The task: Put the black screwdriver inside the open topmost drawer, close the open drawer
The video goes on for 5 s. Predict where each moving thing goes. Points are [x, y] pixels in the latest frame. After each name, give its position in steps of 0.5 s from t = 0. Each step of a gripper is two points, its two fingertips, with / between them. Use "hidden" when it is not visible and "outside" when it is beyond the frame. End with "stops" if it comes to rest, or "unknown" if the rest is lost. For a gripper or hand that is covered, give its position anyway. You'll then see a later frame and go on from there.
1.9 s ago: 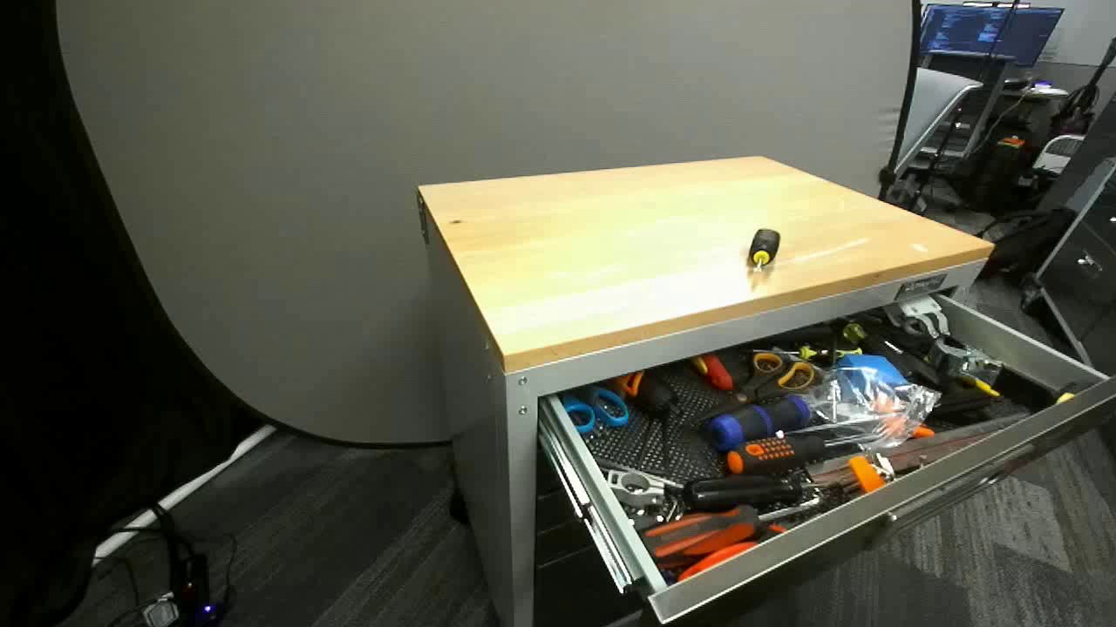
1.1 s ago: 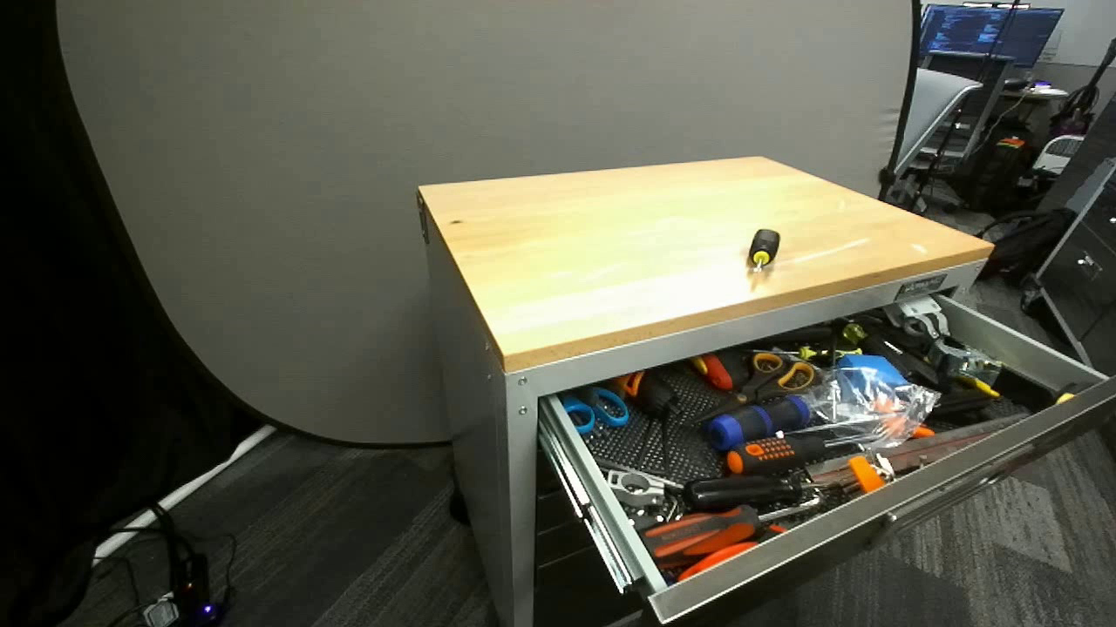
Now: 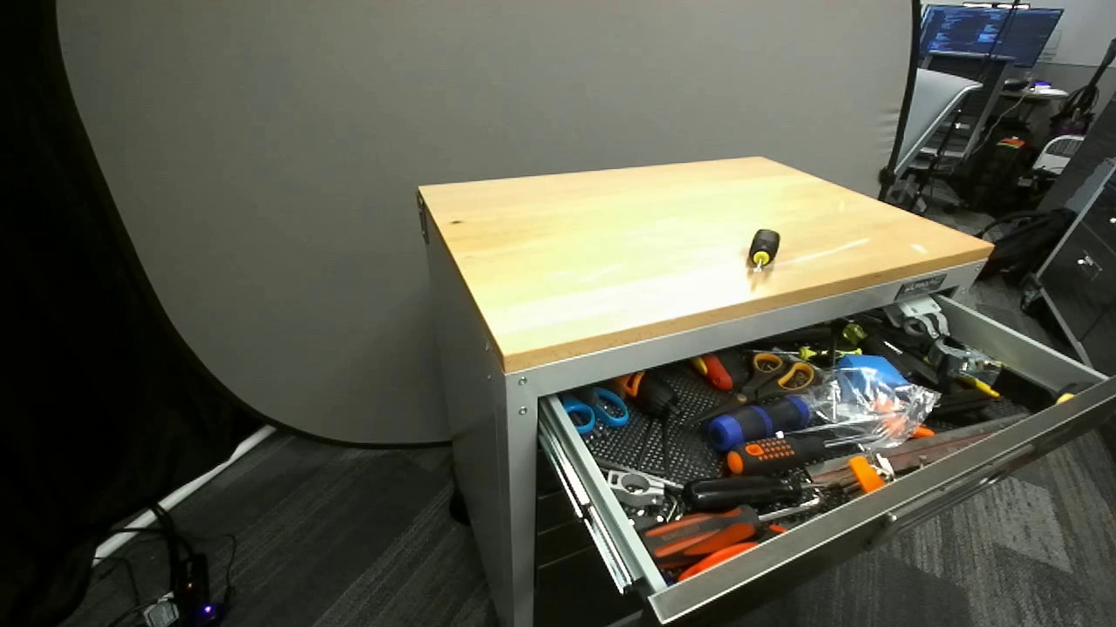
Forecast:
black and yellow stubby screwdriver: [764, 251] [764, 251] [764, 251] [764, 251] [764, 251] [764, 251] [764, 251] [765, 251] [770, 251] [803, 275] [854, 316]
gripper: outside outside [1093, 284]/[1002, 267] [844, 251]/[752, 223] [766, 248]/[688, 230] [766, 224]/[692, 213] [785, 224]/[711, 217] [781, 254]/[723, 250] [773, 257]/[746, 255] [826, 268]/[796, 269] [902, 314]/[867, 314]

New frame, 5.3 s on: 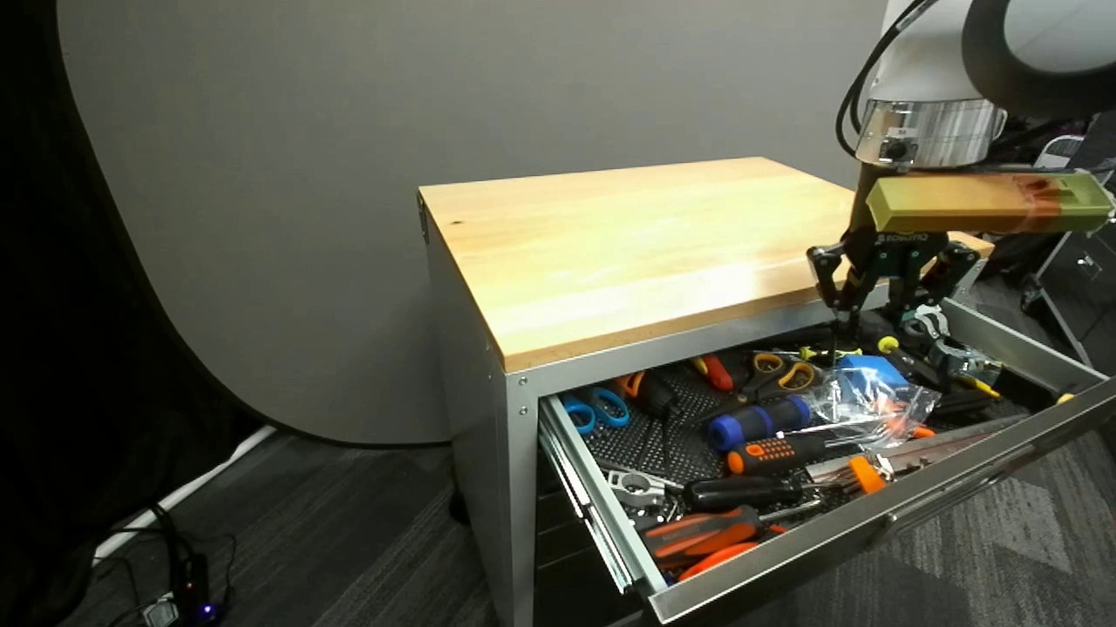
black and yellow stubby screwdriver: [881, 338] [835, 413] [835, 413] [834, 412] [819, 399] [804, 386] [785, 371] [764, 359] hidden hidden hidden
metal tool drawer: [820, 444] [820, 444] [820, 444] [819, 443] [804, 434] [790, 424] [773, 411] [751, 395] [737, 383] [728, 375] [725, 371]
gripper: [881, 342]/[846, 342] [946, 349]/[860, 356] outside outside outside [1019, 531]/[1015, 532] [904, 480]/[900, 480] [828, 435]/[825, 435] [772, 405]/[770, 405] [740, 390]/[737, 390] [741, 387]/[730, 387]

